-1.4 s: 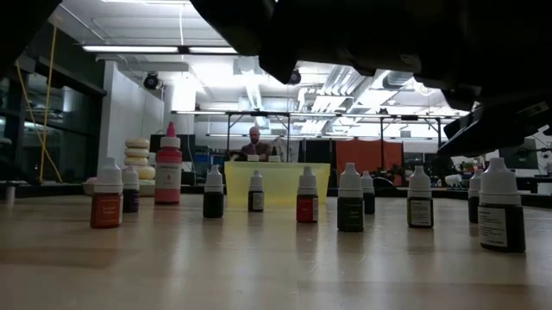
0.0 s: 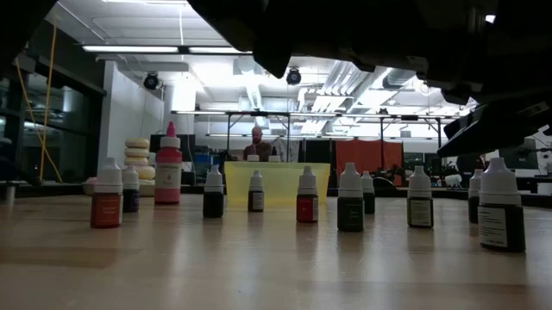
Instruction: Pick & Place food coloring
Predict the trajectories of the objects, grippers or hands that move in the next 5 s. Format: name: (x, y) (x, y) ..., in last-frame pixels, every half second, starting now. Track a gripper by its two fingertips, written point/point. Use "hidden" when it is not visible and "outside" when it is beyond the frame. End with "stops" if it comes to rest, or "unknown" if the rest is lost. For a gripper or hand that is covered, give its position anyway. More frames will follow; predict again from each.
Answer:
large blue food coloring bottle: hidden hidden hidden hidden hidden hidden hidden hidden (523, 24) (413, 42) (338, 64)
left gripper: outside outside outside outside outside outside outside outside outside (431, 10)/(415, 15) (357, 40)/(343, 44)

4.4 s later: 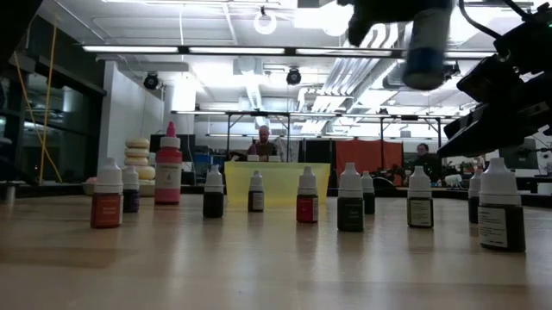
large blue food coloring bottle: (430, 39) (345, 53) (308, 109) (293, 132) (300, 144) (299, 157) (298, 167) (299, 166) (301, 165) (302, 168) (303, 171)
left gripper: (447, 5)/(431, 10) (366, 28)/(352, 32) (323, 91)/(309, 94) (304, 119)/(290, 120) (308, 131)/(294, 132) (307, 144)/(293, 145) (305, 154)/(291, 154) (306, 153)/(292, 153) (306, 150)/(292, 150) (305, 153)/(291, 151) (306, 148)/(292, 146)

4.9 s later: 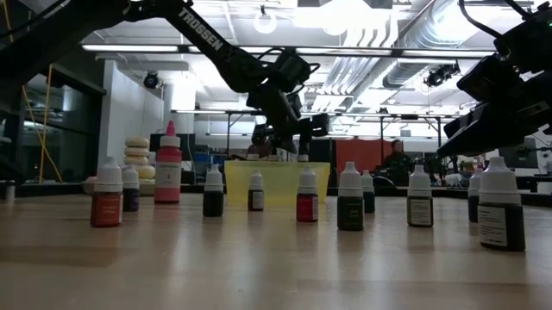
large pink food coloring bottle: (168, 168) (168, 168) (168, 168) (168, 168) (168, 168) (168, 168) (168, 168) (168, 168) (168, 168) (168, 168) (176, 154)
left gripper: (304, 155)/(290, 152) (314, 122)/(300, 120) (324, 89)/(310, 88) (292, 71)/(285, 71) (229, 53)/(225, 51) (203, 81)/(208, 83) (176, 108)/(191, 114) (161, 127)/(179, 135) (163, 136)/(177, 140) (165, 145)/(175, 145) (173, 136)/(180, 134)

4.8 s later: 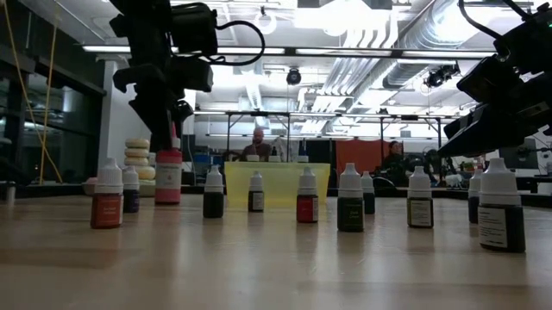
large pink food coloring bottle: (168, 168) (188, 133) (208, 97) (230, 69) (262, 73) (279, 113) (289, 156) (289, 170) stops
left gripper: (166, 150)/(173, 148) (184, 114)/(190, 112) (201, 78)/(207, 77) (222, 51)/(227, 49) (256, 56)/(263, 55) (276, 98)/(281, 96) (288, 142)/(292, 140) (288, 156)/(292, 154) (289, 158)/(290, 155) stops

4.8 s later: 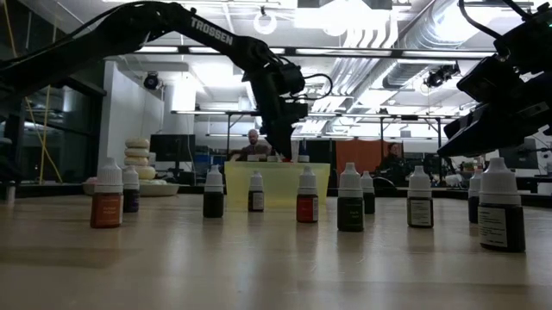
left gripper: (290, 160)/(287, 157) (292, 157)/(288, 154) (294, 154)/(288, 152) (294, 145)/(288, 143) (289, 107)/(284, 106) (278, 54)/(273, 51) (295, 29)/(282, 28) (342, 55)/(325, 52) (390, 111)/(384, 106) (425, 142)/(418, 137) (456, 165)/(446, 161)

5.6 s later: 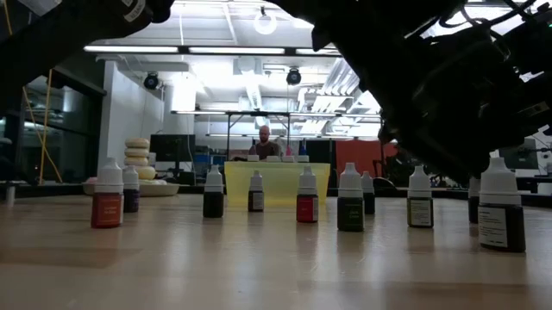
left gripper: (486, 181)/(470, 178) (484, 184)/(471, 181) (483, 187)/(472, 183) (482, 189)/(473, 185) (481, 187)/(473, 183) (485, 183)/(475, 180) (489, 182)/(480, 179) (494, 180)/(484, 177) (499, 178)/(489, 176) (496, 187)/(486, 183) (502, 191)/(489, 187)

